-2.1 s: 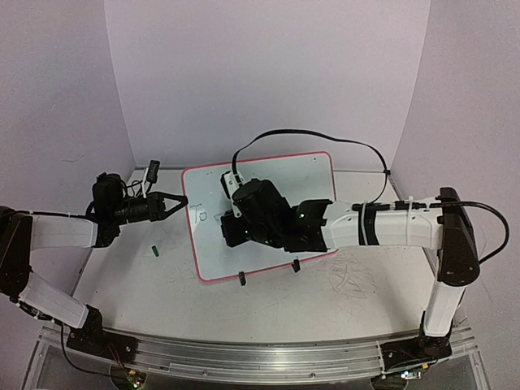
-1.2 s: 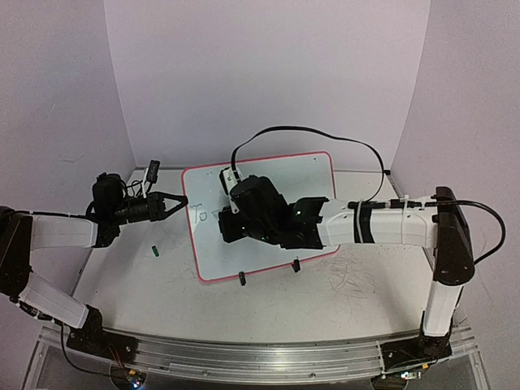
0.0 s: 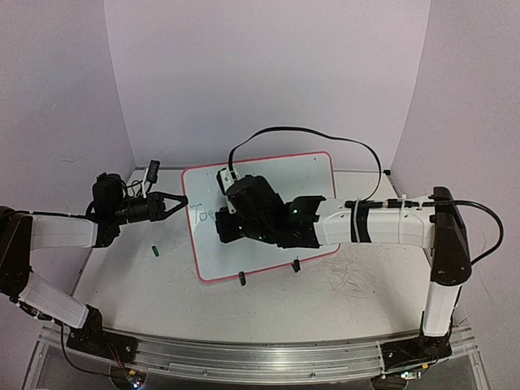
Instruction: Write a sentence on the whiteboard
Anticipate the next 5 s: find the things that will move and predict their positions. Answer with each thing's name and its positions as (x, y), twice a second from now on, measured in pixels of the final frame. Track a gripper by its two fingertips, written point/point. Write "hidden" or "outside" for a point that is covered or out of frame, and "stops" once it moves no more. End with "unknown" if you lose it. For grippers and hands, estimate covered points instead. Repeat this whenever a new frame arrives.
green whiteboard marker: (221, 218) (221, 222) (222, 221) (223, 212) (224, 206) (225, 208) (229, 212) stops
right gripper: (217, 219)/(219, 214) (217, 224)/(220, 218) (218, 223)/(220, 217) (219, 214)/(222, 208) (220, 207)/(222, 202) (221, 210)/(224, 204) (225, 213)/(227, 208) stops

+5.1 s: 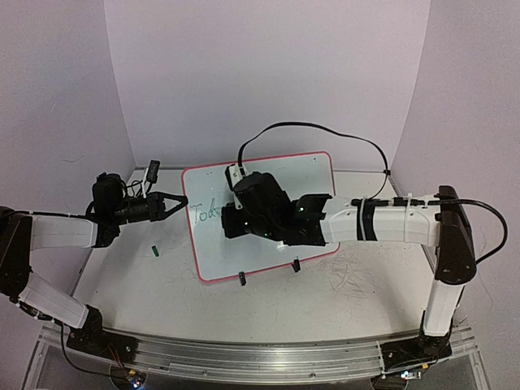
green whiteboard marker: (227, 214) (228, 222) (229, 216) (230, 220) (231, 222) (234, 214) (234, 214) (235, 217) (236, 219) (237, 218) (238, 212)
right gripper: (223, 216)/(226, 210) (224, 224)/(226, 218) (225, 218)/(228, 212) (226, 222)/(228, 216) (227, 223)/(230, 218) (230, 216)/(233, 210) (230, 216)/(232, 210) (231, 219)/(233, 213) (232, 220)/(234, 215) (233, 220)/(235, 214) (234, 214)/(236, 208)

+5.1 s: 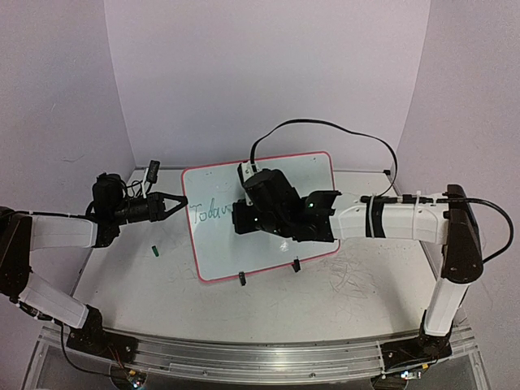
green whiteboard marker: (238, 211) (241, 219) (239, 225) (246, 218) (258, 207) (256, 207) (248, 209) (244, 210) stops
left gripper: (187, 198)/(187, 202) (187, 198)/(187, 202) (187, 198)/(187, 202) (187, 199)/(187, 203) (188, 199)/(188, 203) (189, 192)/(190, 197) (190, 188)/(190, 193) stops
right gripper: (234, 213)/(236, 207) (237, 220)/(239, 215) (235, 226)/(238, 220) (242, 219)/(244, 214) (253, 208)/(255, 203) (252, 209)/(254, 204) (244, 209)/(247, 204) (240, 210)/(242, 205) (238, 213)/(240, 207) stops

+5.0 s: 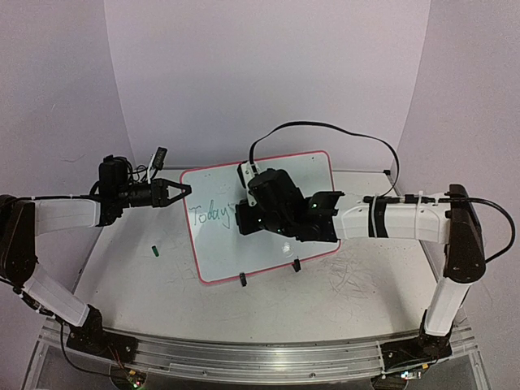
green whiteboard marker: (240, 212) (247, 214) (248, 211) (246, 210) (245, 216) (249, 222) (249, 223) (257, 212) (261, 205) (261, 203) (259, 210)
right gripper: (236, 213)/(239, 207) (243, 214)/(246, 209) (244, 212)/(247, 206) (242, 211)/(244, 206) (241, 217)/(243, 211) (245, 223)/(248, 217) (245, 224)/(247, 218) (253, 212)/(256, 207) (257, 205)/(260, 200) (256, 203)/(259, 198) (254, 210)/(258, 205)

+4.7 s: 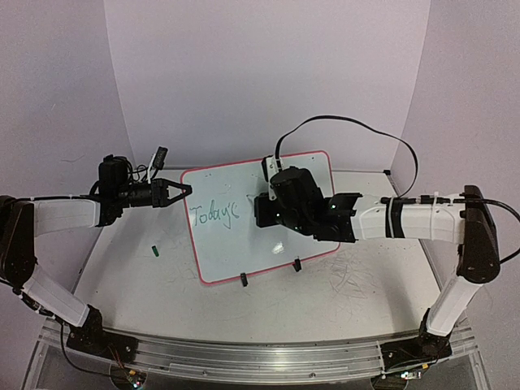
green whiteboard marker: (260, 203) (258, 214) (257, 221) (257, 214) (257, 211) (261, 210) (269, 207) (263, 209) (262, 210) stops
right gripper: (255, 203)/(258, 198) (254, 215)/(257, 209) (253, 221)/(256, 216) (252, 215)/(255, 210) (252, 211)/(255, 206) (257, 210)/(260, 205) (264, 207)/(268, 202) (259, 209)/(262, 203) (258, 210)/(261, 205) (259, 212)/(262, 206) (259, 214)/(262, 209)

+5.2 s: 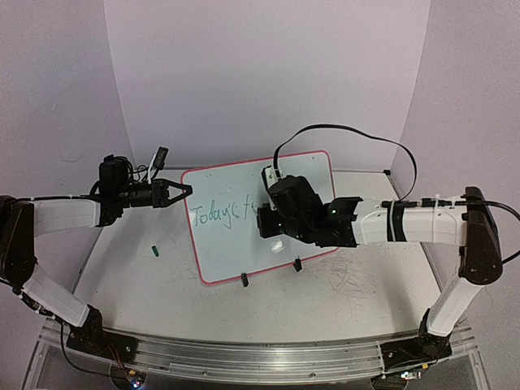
green whiteboard marker: (263, 215) (264, 216) (264, 217) (266, 213) (266, 209) (267, 211) (271, 210) (277, 204) (274, 201) stops
right gripper: (259, 216)/(262, 210) (260, 217)/(262, 211) (260, 217)/(263, 212) (261, 214)/(264, 208) (262, 211)/(265, 205) (262, 213)/(265, 207) (266, 211)/(270, 206) (272, 204)/(275, 200) (269, 201)/(272, 196) stops

